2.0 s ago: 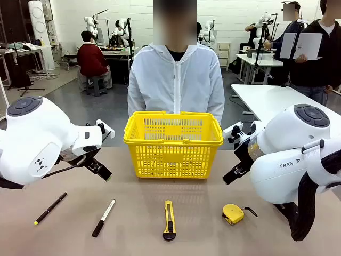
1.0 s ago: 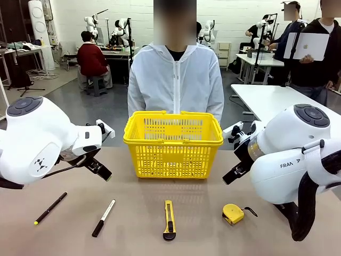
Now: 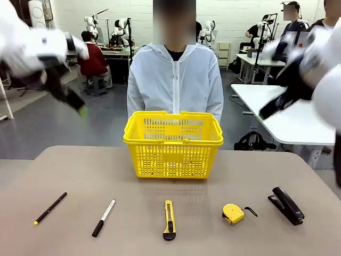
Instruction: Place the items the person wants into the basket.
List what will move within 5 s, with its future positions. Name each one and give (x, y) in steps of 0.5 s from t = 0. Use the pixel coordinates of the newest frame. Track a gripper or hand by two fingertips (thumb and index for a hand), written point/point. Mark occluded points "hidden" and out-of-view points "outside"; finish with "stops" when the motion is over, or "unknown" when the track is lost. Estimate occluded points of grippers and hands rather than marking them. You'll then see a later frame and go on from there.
human hand: outside outside outside outside outside outside (237, 117)/(242, 122) (263, 155)/(277, 169) (258, 152)/(273, 166) (256, 150)/(271, 163) (256, 149)/(271, 162)
robot's left gripper: (85, 117)/(66, 104) (77, 82)/(56, 68) (55, 82)/(46, 77) outside outside stops
robot's right gripper: (284, 107)/(260, 121) (295, 75)/(266, 90) (305, 90)/(289, 98) outside outside outside outside outside outside (329, 130)/(309, 136) (309, 163)/(290, 171)

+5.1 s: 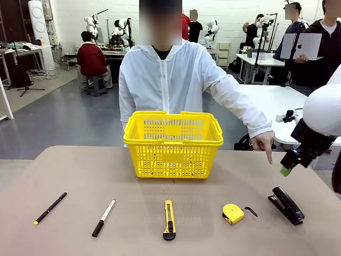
black stapler: (286, 206) (286, 206) (286, 206) (286, 206) (286, 206) (287, 205) (286, 184) (284, 140) (283, 97) (211, 103) (188, 119)
human hand: (257, 149)/(271, 163) (258, 151)/(270, 166) (259, 154)/(271, 169) (246, 149)/(253, 153) outside outside outside outside outside outside outside
robot's right gripper: (304, 167)/(284, 174) (293, 181)/(275, 188) (293, 191)/(276, 197) (293, 196)/(275, 202) (287, 204)/(281, 205) (287, 203)/(281, 205) (291, 176)/(285, 178) (310, 105)/(303, 107) (280, 94)/(275, 97) (206, 103)/(205, 105) (186, 118)/(185, 121)

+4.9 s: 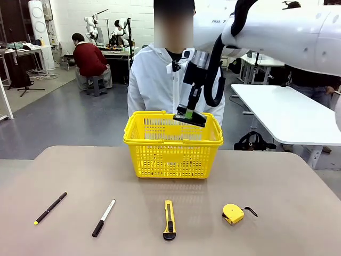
black stapler: (190, 116) (185, 126) (185, 134) (184, 144) (183, 157) (183, 169) stops
robot's right gripper: (188, 116)/(187, 118) (184, 130)/(183, 133) (182, 137)/(181, 140) (182, 142)/(181, 145) (182, 145)/(180, 151) (183, 142)/(181, 150) (191, 113)/(186, 120) (276, 56)/(269, 56) outside outside outside

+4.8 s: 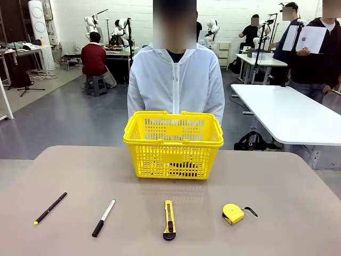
human hand: outside outside (212, 107)/(215, 109) (242, 126)/(247, 127) (234, 146)/(238, 158) (231, 152)/(236, 168) (231, 151)/(236, 167) stops
robot's right gripper: outside outside outside outside outside outside (305, 125)/(288, 128) (280, 156)/(265, 163) (270, 171)/(255, 179) (268, 171)/(253, 179) (265, 175)/(249, 184)

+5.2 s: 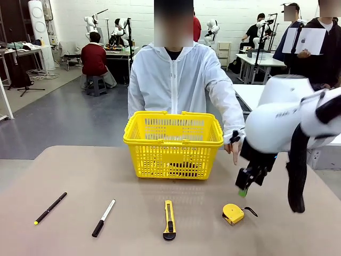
yellow tape measure: (234, 214) (234, 214) (234, 214) (234, 214) (234, 214) (236, 213) (258, 174) (255, 153) (215, 127) (192, 123) (179, 134)
human hand: (229, 153)/(235, 165) (224, 142)/(225, 145) outside outside outside outside outside outside outside outside outside
robot's right gripper: (257, 186)/(241, 196) (245, 205)/(229, 218) (241, 205)/(227, 220) (239, 207)/(226, 221) (234, 216)/(231, 218) (238, 209)/(229, 220) (261, 171)/(248, 182) (259, 149)/(246, 160) (218, 115)/(207, 123) (184, 120)/(178, 129) (180, 132)/(175, 140)

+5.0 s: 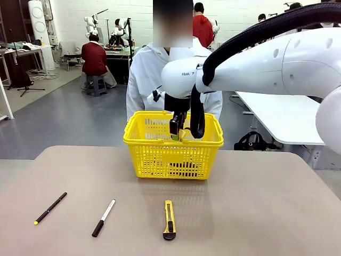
yellow tape measure: (179, 134) (184, 140) (184, 140) (182, 158) stops
robot's right gripper: (180, 132)/(175, 140) (186, 138)/(181, 145) (186, 139)/(180, 146) (187, 137)/(180, 146) (187, 135)/(179, 145) (211, 109)/(201, 118) (309, 103)/(294, 109) outside stops

